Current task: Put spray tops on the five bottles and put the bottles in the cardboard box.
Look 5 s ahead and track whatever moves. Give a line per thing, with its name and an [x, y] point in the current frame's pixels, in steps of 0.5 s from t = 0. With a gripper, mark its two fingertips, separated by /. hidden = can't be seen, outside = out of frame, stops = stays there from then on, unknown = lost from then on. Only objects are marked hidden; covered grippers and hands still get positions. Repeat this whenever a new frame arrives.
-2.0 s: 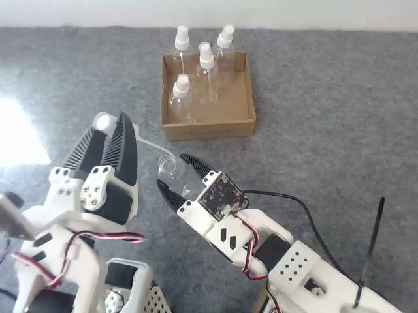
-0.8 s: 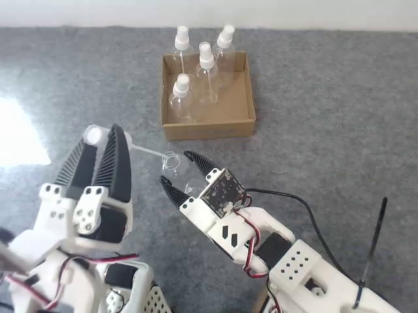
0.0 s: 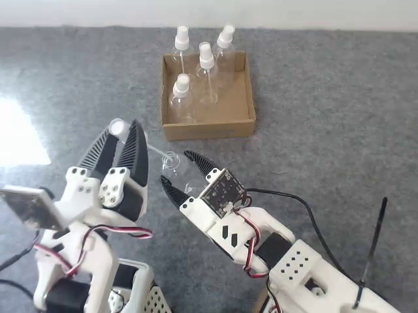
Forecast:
clear plastic bottle: [186, 177] [186, 177] [191, 176] [193, 178] [195, 176] [196, 176] [196, 176] [197, 176] [197, 176] [202, 171] [216, 154]
white spray top with tube: [131, 137] [140, 138] [153, 140] [163, 144] [171, 147] [175, 149] [177, 151] [180, 155] [176, 153] [182, 147] [206, 125]
left gripper: [110, 126]/[135, 119] [122, 127]/[146, 122] [137, 127]/[161, 125] [148, 129]/[172, 129] [159, 134]/[182, 135] [165, 133]/[187, 137] [166, 137]/[193, 143] [168, 142]/[205, 155] [135, 137]/[175, 143] [123, 147]/[166, 155] [120, 146]/[160, 148]
right gripper: [161, 175]/[184, 152] [161, 175]/[184, 152] [165, 176]/[189, 149] [167, 178]/[189, 151] [171, 177]/[193, 149] [172, 176]/[194, 148] [172, 176]/[194, 148] [171, 175]/[195, 149] [172, 176]/[195, 148] [176, 166]/[201, 143] [194, 144]/[222, 127]

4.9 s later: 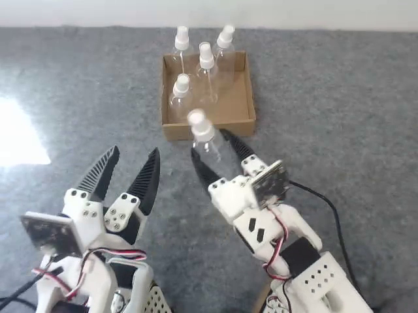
clear plastic bottle: [214, 156] [222, 142] [219, 136] [210, 134] [200, 132] [191, 130] [214, 124] [229, 116] [238, 107] [244, 97] [238, 90]
white spray top with tube: [202, 128] [219, 112] [227, 98] [225, 110] [223, 121] [220, 132] [242, 122] [250, 108] [251, 91] [250, 74] [242, 67]
left gripper: [117, 145]/[157, 147] [130, 147]/[168, 149] [158, 151]/[193, 159] [160, 147]/[194, 158] [162, 144]/[195, 156] [163, 141]/[195, 155] [139, 140]/[174, 144] [116, 139]/[150, 135] [92, 136]/[126, 127] [72, 135]/[104, 120] [71, 135]/[103, 120]
right gripper: [192, 147]/[220, 130] [201, 132]/[231, 116] [203, 118]/[236, 104] [198, 123]/[230, 108] [193, 129]/[224, 112] [187, 134]/[218, 116] [210, 123]/[242, 111] [222, 110]/[254, 103] [226, 96]/[257, 91] [229, 83]/[258, 80] [224, 79]/[252, 78]

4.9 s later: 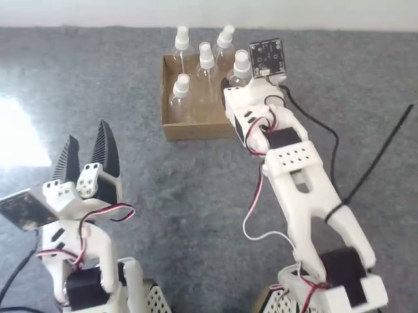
clear plastic bottle: [238, 89] [238, 93] [238, 98] [238, 98] [239, 97] [238, 98] [235, 100] stops
white spray top with tube: [242, 67] [242, 70] [242, 75] [241, 76] [247, 75] [245, 76] [237, 77] [233, 77] hidden hidden [234, 77]
right gripper: [224, 78]/[252, 77] [226, 82]/[252, 81] [227, 88]/[251, 86] [227, 88]/[252, 85] [229, 86]/[253, 83] [226, 87]/[250, 85] [220, 90]/[247, 87] [219, 92]/[247, 88] [217, 102]/[261, 93] [218, 109]/[268, 99] [223, 111]/[262, 103]

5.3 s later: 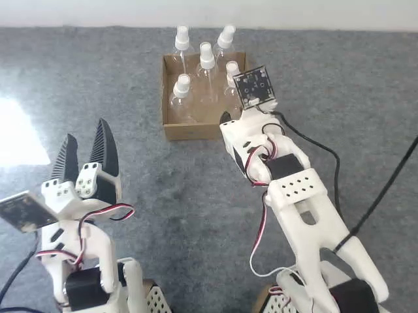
left gripper: [69, 133]/[101, 117] [70, 133]/[95, 121] [80, 131]/[96, 125] [96, 129]/[108, 126] [112, 128]/[121, 126] [115, 127]/[123, 127] [111, 130]/[120, 129] [106, 145]/[114, 143] [109, 162]/[116, 161] [115, 184]/[122, 183] [118, 195]/[124, 194]
right gripper: [225, 112]/[253, 105] [228, 115]/[236, 112] [230, 115]/[236, 113] [241, 116]/[247, 114] [251, 116]/[257, 115] [259, 136]/[265, 135] [268, 144]/[274, 143] [271, 156]/[276, 156] [270, 179]/[275, 179] [271, 206]/[277, 205] [272, 216]/[278, 215]

